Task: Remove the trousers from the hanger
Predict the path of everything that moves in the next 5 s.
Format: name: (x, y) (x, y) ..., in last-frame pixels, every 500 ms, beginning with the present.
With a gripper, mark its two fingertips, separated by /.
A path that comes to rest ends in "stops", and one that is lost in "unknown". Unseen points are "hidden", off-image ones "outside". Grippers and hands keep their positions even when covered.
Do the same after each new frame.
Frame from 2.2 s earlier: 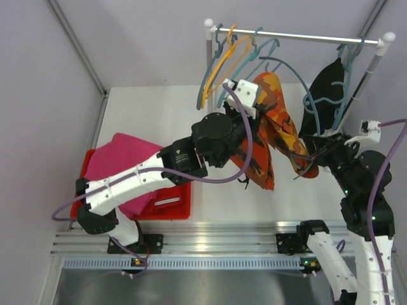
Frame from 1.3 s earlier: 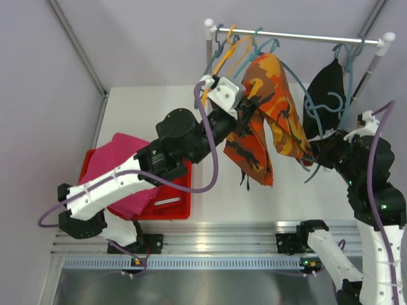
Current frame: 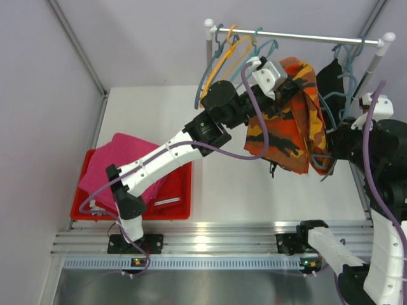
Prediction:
orange camouflage trousers: (289, 119) (287, 95) (242, 95) (175, 110) (119, 136) (98, 158) (84, 178) (110, 179) (128, 178) (134, 178) (138, 178)
blue-grey plastic hanger: (321, 114) (315, 122) (308, 126) (303, 130) (304, 131) (305, 134) (305, 137) (305, 137) (307, 130) (309, 118) (310, 104)
robot's left gripper: (306, 76)/(307, 77) (306, 57)/(306, 58) (286, 45)/(286, 45) (168, 52)/(169, 52) (97, 89)/(98, 89) (70, 121)/(71, 121) (53, 140)/(54, 140) (98, 148)/(99, 148) (131, 149)/(132, 149) (144, 146)/(145, 147) (146, 139)/(171, 140)
robot's right gripper: (327, 135)/(328, 135) (321, 145)/(322, 146) (318, 153)/(319, 153) (319, 151)/(321, 151) (319, 153)/(320, 153) (319, 155)/(321, 155) (320, 159)/(321, 159) (319, 160)/(321, 160) (326, 149)/(328, 149) (327, 140)/(328, 140) (323, 123)/(324, 123)

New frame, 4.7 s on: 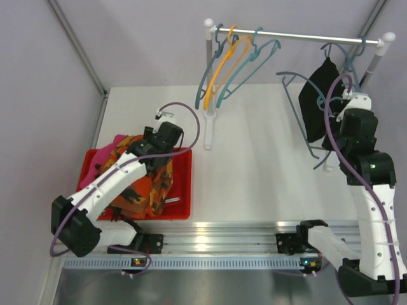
blue-grey plastic hanger: (310, 114) (310, 99) (317, 91) (311, 104) (309, 113) (307, 117) (307, 122) (306, 126) (309, 124) (318, 109) (310, 90)
robot's left gripper: (145, 148)/(159, 150) (147, 136)/(172, 136) (174, 133)/(193, 133) (237, 132)/(251, 129) (279, 133)/(293, 127) (290, 123)/(303, 117) (296, 124)/(307, 117) (298, 125)/(308, 119) (293, 127)/(303, 122) (283, 124)/(294, 120) (248, 128)/(260, 129)
robot's right gripper: (329, 134)/(330, 134) (329, 115)/(331, 115) (337, 107)/(339, 107) (331, 123)/(332, 123) (329, 132)/(330, 132) (326, 135)/(327, 135) (318, 135)/(319, 135) (309, 135)/(310, 135) (313, 129)/(315, 129) (321, 115)/(322, 115) (311, 94)/(312, 94)

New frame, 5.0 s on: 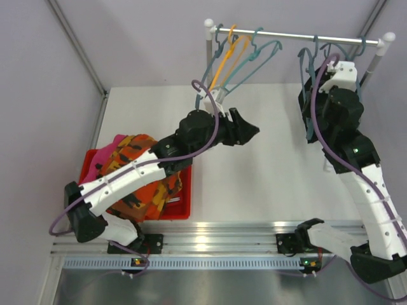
black trousers: (324, 101) (324, 101) (324, 101) (324, 101) (324, 101) (324, 101) (324, 101) (324, 100) (324, 96) (327, 92) (330, 87)
blue-grey plastic hanger: (310, 89) (301, 79) (289, 76) (286, 76) (286, 76) (284, 76) (284, 76) (287, 76) (285, 76) (286, 76) (288, 76)
blue plastic hanger: (348, 81) (348, 81) (348, 81) (348, 81) (348, 81) (348, 81) (348, 81) (348, 81) (349, 78) (354, 72) (359, 66)
robot's left gripper: (246, 129)/(258, 129) (228, 140)/(241, 143) (220, 141)/(233, 144) (213, 144)/(227, 149) (209, 149)/(223, 154) (194, 164)/(209, 170) (191, 164)/(207, 170) (197, 163)/(214, 170) (198, 159)/(215, 167) stops
robot's right gripper: (309, 93)/(311, 93) (299, 83)/(301, 84) (289, 81)/(290, 81) (277, 79)/(296, 81) (305, 81)/(338, 86) (343, 96)/(377, 100) (355, 88)/(383, 91) (343, 87)/(361, 87) (343, 91)/(351, 90) (344, 92)/(346, 92) (354, 79)/(355, 79)

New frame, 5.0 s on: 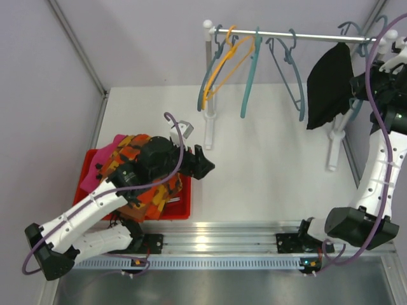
black trousers: (330, 86) (327, 98) (325, 108) (323, 114) (319, 119) (315, 130) (321, 128) (323, 118) (323, 112) (321, 127) (316, 153)
blue-grey plastic hanger: (288, 76) (284, 78) (286, 81) (285, 82) (279, 82) (277, 80) (282, 76) (285, 70) (284, 71) (281, 70) (286, 75)
blue plastic hanger: (359, 65) (356, 79) (352, 91) (350, 100) (346, 106) (340, 113) (342, 108) (345, 97) (348, 92) (352, 111) (342, 133)
white clothes rack: (296, 79) (296, 83) (295, 86) (295, 88) (295, 88) (295, 88) (296, 86) (300, 81) stops
robot's left gripper: (198, 159)/(214, 166) (199, 156)/(215, 163) (197, 156)/(212, 163) (197, 158)/(212, 165) (195, 159)/(209, 166) (193, 162)/(207, 168) (194, 161)/(208, 168) (196, 162)/(211, 168) (197, 161)/(211, 170) (208, 159)/(220, 171) (250, 173)/(261, 191)
robot's right gripper: (354, 79)/(355, 80) (352, 95)/(353, 95) (350, 102)/(352, 102) (345, 110)/(346, 110) (340, 119)/(341, 119) (332, 126)/(334, 126) (339, 113)/(340, 114) (341, 103)/(342, 103) (341, 101)/(343, 101) (343, 122)/(344, 123) (332, 143)/(333, 143)

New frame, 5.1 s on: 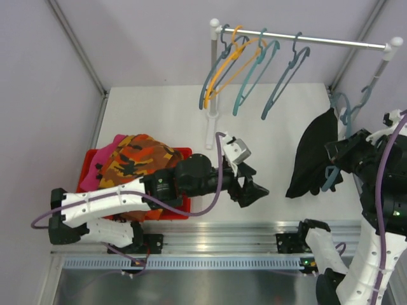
black trousers: (315, 157) (310, 160) (308, 158) (308, 159) (307, 153) (305, 148) (303, 146) (298, 138) (293, 132) (271, 124) (241, 113)
blue plastic hanger: (340, 135) (332, 136) (332, 136) (332, 136) (332, 136) (328, 136) (322, 136) (318, 137) (311, 136) (306, 141) (305, 148)
robot's left gripper: (256, 173)/(268, 191) (288, 171)/(303, 190) (297, 162)/(313, 179) (296, 155)/(313, 169) (307, 157)/(307, 157) (303, 143)/(304, 144) (300, 130)/(301, 131) (299, 123)/(300, 124) (290, 117)/(291, 118) (286, 114)/(287, 115) (280, 112)/(281, 113)
robot's right gripper: (329, 144)/(330, 144) (318, 145)/(319, 146) (317, 145)/(318, 146) (317, 145)/(318, 145) (316, 145)/(317, 146) (314, 148)/(316, 148) (311, 149)/(312, 149) (308, 153)/(309, 153) (304, 154)/(305, 155) (300, 152)/(301, 152) (299, 165)/(300, 165)

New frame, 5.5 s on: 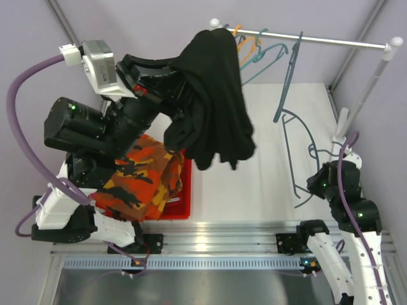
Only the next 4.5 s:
black trousers: (210, 102) (190, 107) (105, 129) (123, 144) (119, 146) (123, 129) (92, 156) (85, 172) (107, 168) (113, 166)
blue plastic hanger: (303, 156) (303, 155) (302, 157) (299, 155) (295, 154) (292, 154) stops
robot's left gripper: (207, 53)/(208, 54) (162, 69)/(164, 70) (69, 88)/(71, 88) (100, 117)/(101, 117) (98, 113)/(99, 113) (107, 87)/(108, 87) (53, 111)/(54, 110) (35, 146)/(37, 145) (111, 134)/(112, 135) (130, 145)/(131, 145)
robot's right gripper: (310, 180)/(311, 180) (310, 180)/(311, 180) (308, 180)/(309, 180) (305, 178)/(306, 179) (302, 177)/(303, 178) (301, 177)/(302, 178) (296, 175)/(297, 176) (299, 175)/(299, 175) (299, 177)/(299, 177) (301, 172)/(302, 173)

